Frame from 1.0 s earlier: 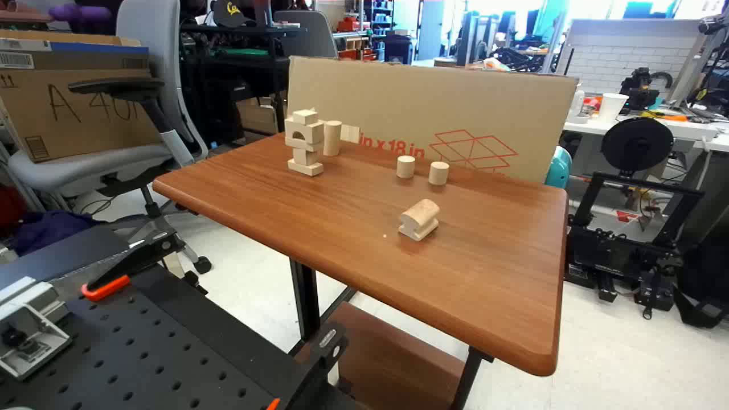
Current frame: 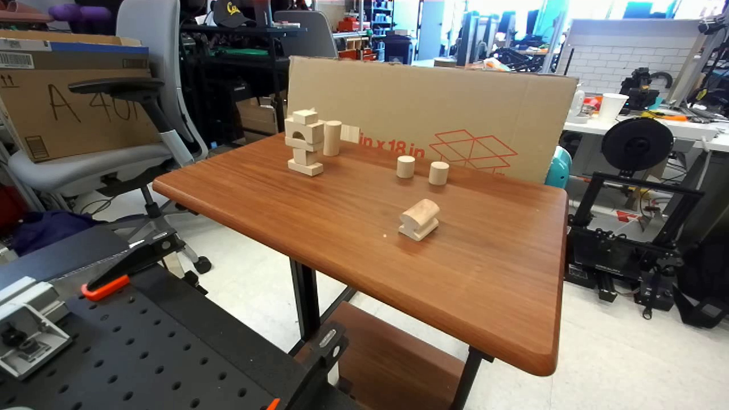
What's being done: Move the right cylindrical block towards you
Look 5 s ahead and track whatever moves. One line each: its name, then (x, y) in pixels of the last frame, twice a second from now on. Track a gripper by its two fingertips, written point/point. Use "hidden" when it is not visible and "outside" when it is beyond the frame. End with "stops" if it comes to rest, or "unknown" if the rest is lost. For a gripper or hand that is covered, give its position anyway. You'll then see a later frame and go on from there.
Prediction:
short wooden cylinder block: (439, 173) (439, 173) (439, 173) (439, 173) (439, 173) (439, 173) (439, 173) (439, 173) (439, 173) (446, 171) (458, 173)
gripper: outside outside (488, 34)/(411, 45) (457, 115)/(396, 111) (485, 139)/(425, 133) (491, 162)/(433, 153) (477, 167)/(423, 159) (474, 173)/(420, 164) (462, 176)/(428, 170) (453, 177)/(434, 174) (469, 167)/(448, 163)

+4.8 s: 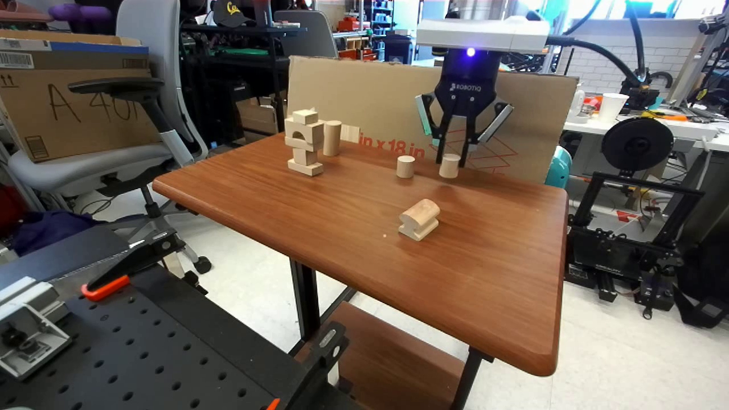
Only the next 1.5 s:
short wooden cylinder block: (450, 165) (470, 185) (476, 197) (481, 209)
gripper: (459, 169)/(440, 166) (482, 187)/(459, 182) (495, 218)/(470, 212) (510, 215)/(455, 202)

